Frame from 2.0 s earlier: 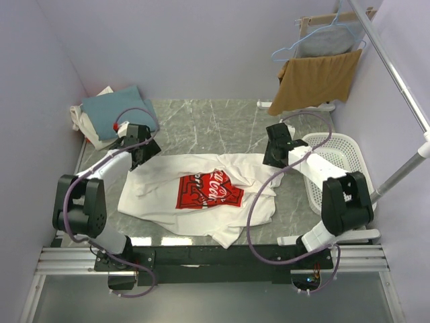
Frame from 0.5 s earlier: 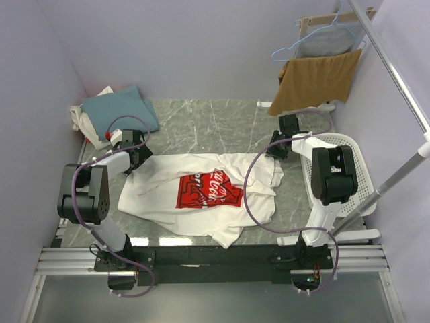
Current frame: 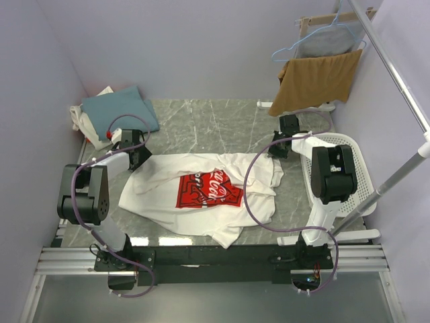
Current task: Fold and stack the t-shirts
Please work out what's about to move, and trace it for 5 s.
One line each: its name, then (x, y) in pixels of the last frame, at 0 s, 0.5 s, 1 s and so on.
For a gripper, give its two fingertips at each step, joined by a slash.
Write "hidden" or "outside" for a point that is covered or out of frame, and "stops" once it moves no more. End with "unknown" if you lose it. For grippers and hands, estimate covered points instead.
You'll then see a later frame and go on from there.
white t-shirt with red Coca-Cola print: (204, 192) (206, 190) (202, 184) (206, 181) stops
robot's left gripper: (137, 165)/(146, 156) (137, 156)/(137, 156) (127, 151)/(127, 150) (123, 150)/(130, 140) (136, 170)/(145, 158) (138, 167)/(146, 157) (141, 164)/(146, 156) (145, 159)/(145, 159) (130, 124)/(130, 124) (136, 149)/(136, 149) (135, 150)/(143, 141)
robot's right gripper: (269, 156)/(269, 156) (276, 147)/(276, 147) (279, 144)/(279, 144) (281, 141)/(281, 141) (280, 141)/(280, 141) (279, 141)/(279, 141) (279, 142)/(279, 142) (279, 142)/(279, 142) (281, 144)/(281, 144) (285, 148)/(285, 148) (265, 138)/(281, 142)

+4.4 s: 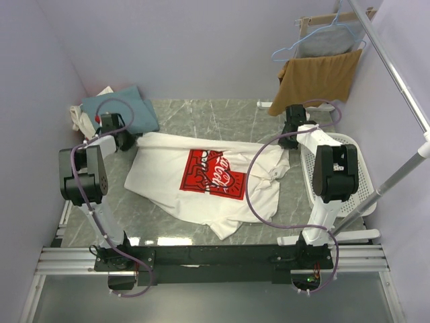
robot's left gripper: (135, 142)/(135, 142) (134, 149)/(140, 143) (155, 158)/(165, 149) (154, 172)/(165, 163) (154, 172)/(165, 163) (155, 173)/(166, 164) (154, 172)/(166, 163) (160, 156)/(171, 147) (178, 134)/(187, 127) (179, 140)/(180, 139) (166, 135)/(166, 135)
robot's right gripper: (284, 147)/(284, 147) (272, 141)/(287, 145) (244, 164)/(259, 164) (221, 167)/(236, 162) (237, 163)/(238, 163) (239, 160)/(239, 160) (234, 181)/(251, 175) (266, 172)/(282, 178) (270, 157)/(284, 164) (266, 150)/(272, 153) (267, 138)/(284, 145)

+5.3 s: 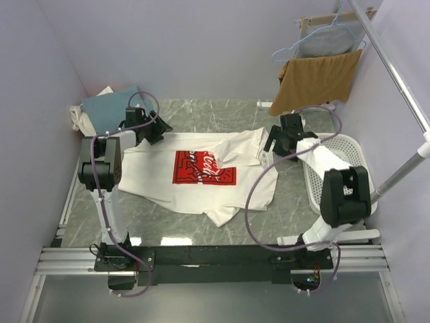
robot's left gripper: (164, 137)/(173, 129) (151, 169)/(166, 158) (143, 203)/(155, 189) (144, 202)/(151, 192) (147, 178)/(150, 175) (157, 153)/(161, 150) (138, 176)/(153, 165) (132, 184)/(142, 172) (134, 176)/(138, 170) (137, 171)/(137, 171) (134, 164)/(134, 164)
robot's right gripper: (267, 151)/(286, 157) (247, 191)/(265, 195) (229, 214)/(246, 216) (217, 203)/(235, 203) (197, 191)/(214, 188) (192, 184)/(208, 181) (197, 185)/(213, 182) (200, 172)/(217, 168) (203, 176)/(220, 172) (204, 175)/(221, 172) (208, 181)/(225, 177)

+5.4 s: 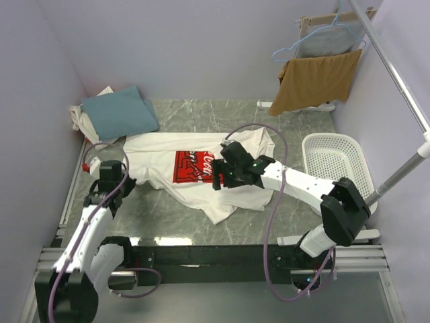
white t-shirt with red Coca-Cola print: (202, 170) (199, 171) (196, 173) (196, 174) (195, 173) (194, 172) (190, 168) stops
robot's left gripper: (132, 181)/(132, 181) (129, 194)/(129, 194) (115, 204)/(127, 182) (129, 180)/(143, 162) (141, 177)/(156, 162) (143, 180)/(160, 167) (147, 185)/(164, 172) stops
robot's right gripper: (214, 186)/(231, 183) (227, 201)/(245, 198) (230, 201)/(249, 199) (233, 215)/(250, 216) (223, 211)/(235, 215) (210, 187)/(210, 187) (203, 170)/(214, 168) (225, 187)/(238, 184) (216, 205)/(228, 199) (209, 195)/(222, 187) (217, 189)/(217, 189)

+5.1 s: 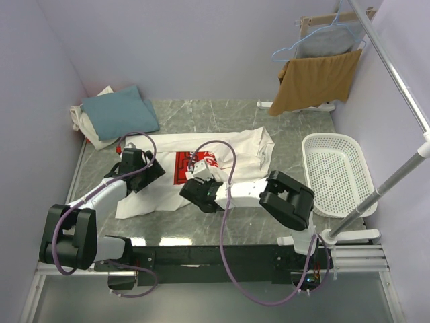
white t-shirt with red Coca-Cola print: (190, 168) (193, 170) (199, 176) (202, 180) stops
robot's left gripper: (146, 184)/(164, 171) (147, 183)/(164, 171) (145, 181)/(163, 170) (143, 177)/(161, 165) (150, 155)/(167, 143) (153, 155)/(170, 144) (191, 159)/(207, 152) (214, 161)/(227, 157) (219, 165)/(230, 162) (223, 165)/(226, 165) (221, 168)/(223, 168)
robot's right gripper: (218, 189)/(218, 189) (231, 193)/(231, 193) (248, 226)/(248, 226) (257, 203)/(273, 207) (247, 152)/(257, 155) (250, 154)/(258, 158) (254, 157)/(263, 161) (260, 158)/(268, 163) (256, 159)/(262, 163) (256, 165)/(256, 165) (257, 170)/(257, 170)

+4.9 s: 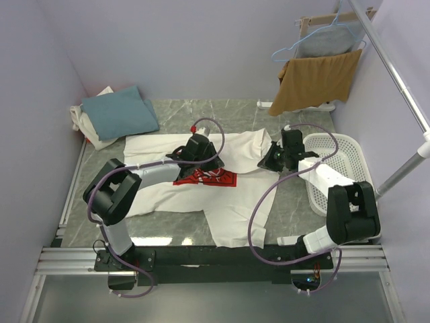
white t-shirt with red Coca-Cola print: (202, 180) (202, 181) (202, 181) (203, 180) (209, 175) stops
robot's left gripper: (221, 165)/(224, 164) (209, 179)/(227, 175) (188, 151)/(207, 145) (183, 150)/(201, 143) (191, 141)/(208, 134) (155, 160)/(175, 151) (129, 198)/(146, 182) (126, 204)/(138, 187) (130, 196)/(130, 196) (132, 195)/(132, 195) (133, 195)/(133, 195)
robot's right gripper: (258, 165)/(258, 165) (258, 177)/(268, 181) (246, 151)/(257, 156) (242, 146)/(253, 150) (247, 139)/(259, 142) (253, 148)/(268, 152) (253, 206)/(269, 210) (254, 219)/(269, 224) (256, 225)/(267, 229) (248, 233)/(259, 236) (255, 232)/(269, 236)

